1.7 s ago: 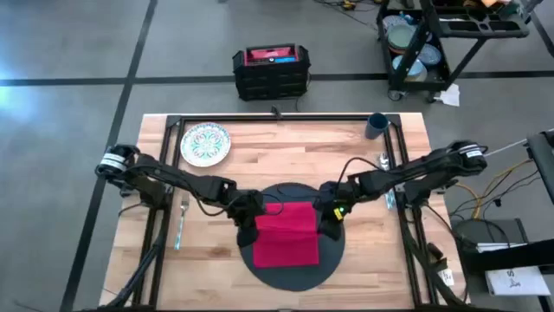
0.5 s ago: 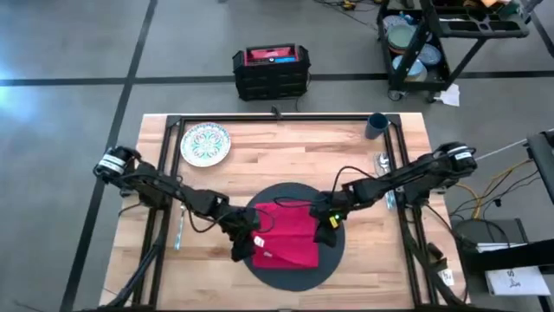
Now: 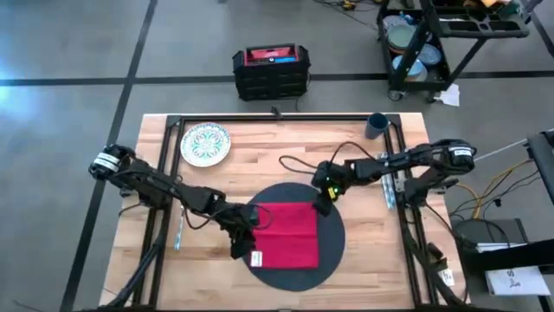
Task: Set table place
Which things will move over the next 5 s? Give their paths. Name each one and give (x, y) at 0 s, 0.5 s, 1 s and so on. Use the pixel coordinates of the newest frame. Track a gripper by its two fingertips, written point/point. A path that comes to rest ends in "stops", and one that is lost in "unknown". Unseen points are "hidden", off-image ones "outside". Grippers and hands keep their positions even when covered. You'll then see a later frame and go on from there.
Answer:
left gripper: (254, 245)/(250, 249) (253, 244)/(250, 248) (253, 226)/(247, 232) (255, 212)/(246, 220) (256, 208)/(247, 216) (257, 206)/(247, 213) (258, 203)/(247, 211) (258, 203)/(247, 210) (257, 206)/(247, 213) stops

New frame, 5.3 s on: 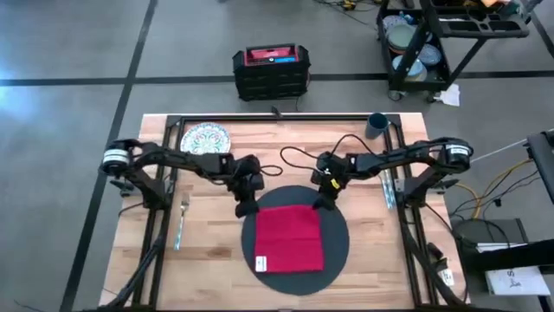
red cloth napkin: (289, 238) (289, 241) (289, 239) (288, 238) (287, 236) (284, 217) (285, 224) (288, 237) (292, 250) (294, 257) (295, 257)
left gripper: (259, 208)/(252, 213) (257, 216)/(254, 218) (258, 212)/(255, 215) (257, 210)/(255, 212) (257, 207)/(255, 210) (257, 196)/(255, 198) (251, 219)/(248, 222) (253, 236)/(249, 242) (259, 248)/(253, 256) (265, 264)/(258, 272) (274, 291)/(267, 296)
right gripper: (313, 206)/(319, 209) (314, 210)/(318, 212) (312, 205)/(315, 208) (313, 205)/(316, 207) (312, 203)/(315, 205) (313, 192)/(316, 194) (317, 214)/(320, 217) (320, 242)/(323, 246) (319, 259)/(322, 263) (315, 265)/(319, 268) (316, 267)/(320, 270)

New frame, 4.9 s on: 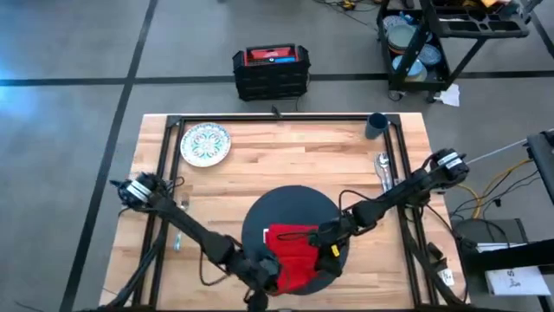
red cloth napkin: (295, 257) (295, 257) (295, 257) (297, 254) (298, 251) (296, 248) (296, 247) (293, 247) stops
left gripper: (273, 290)/(266, 296) (280, 292)/(272, 296) (277, 291)/(273, 294) (277, 283)/(273, 285) (275, 272)/(272, 274) (272, 251)/(269, 254) (272, 242)/(268, 245) (268, 240)/(264, 243) (269, 234)/(263, 239) (273, 243)/(266, 247) (275, 242)/(268, 247)
right gripper: (315, 266)/(319, 270) (318, 269)/(321, 272) (318, 269)/(321, 272) (322, 270)/(325, 274) (324, 267)/(326, 270) (320, 246)/(323, 249) (322, 239)/(325, 242) (322, 235)/(324, 238) (321, 230)/(325, 235) (326, 234)/(329, 242) (326, 243)/(331, 251)

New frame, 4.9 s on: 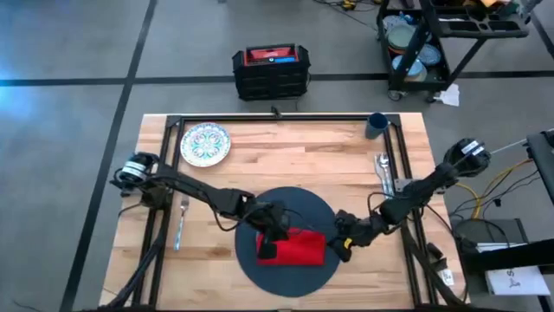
red cloth napkin: (291, 246) (289, 244) (287, 242) (287, 242) (287, 242) (289, 239) (291, 237) (293, 237) (300, 240) stops
left gripper: (276, 244)/(268, 248) (272, 238)/(265, 242) (268, 232)/(262, 237) (261, 231)/(254, 236) (254, 229)/(247, 235) (254, 234)/(247, 240) (255, 237)/(247, 243) (256, 233)/(248, 239) (261, 242)/(254, 247) stops
right gripper: (326, 242)/(332, 250) (325, 247)/(330, 255) (323, 251)/(328, 259) (322, 248)/(326, 256) (320, 245)/(325, 252) (322, 235)/(326, 241) (322, 227)/(326, 234) (312, 236)/(318, 243) (304, 251)/(308, 258) (308, 245)/(313, 252) (315, 237)/(320, 244)

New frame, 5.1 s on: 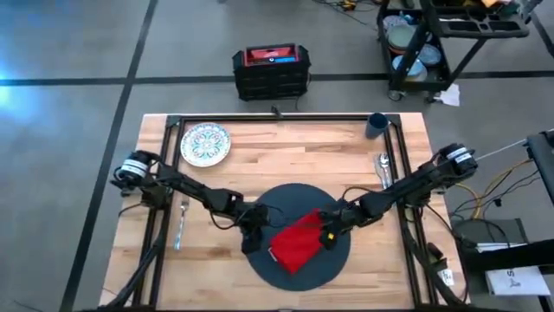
right gripper: (319, 237)/(324, 243) (313, 219)/(320, 226) (319, 236)/(325, 244) (315, 247)/(321, 254) (313, 251)/(320, 258) (335, 225)/(339, 233) (337, 218)/(340, 226) (336, 219)/(339, 226) (328, 223)/(332, 230) (327, 224)/(331, 231) (324, 221)/(327, 229)

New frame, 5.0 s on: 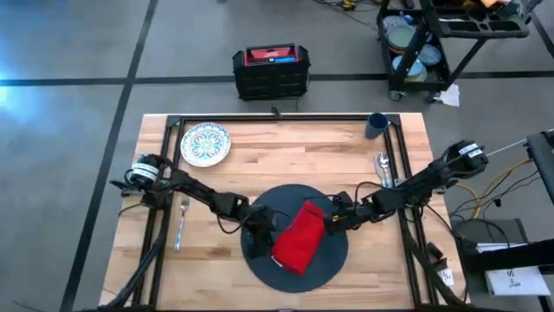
red cloth napkin: (299, 237) (299, 236) (299, 233) (299, 233) (299, 233) (298, 233) (298, 233) (297, 233) (296, 233) (296, 232) (299, 218)
right gripper: (324, 221)/(327, 229) (322, 218)/(325, 225) (323, 214)/(326, 222) (324, 213)/(328, 222) (324, 212)/(327, 221) (320, 214)/(324, 224) (320, 213)/(324, 222) (320, 214)/(323, 220) (318, 214)/(320, 219) (315, 210)/(317, 214) (314, 198)/(317, 201)

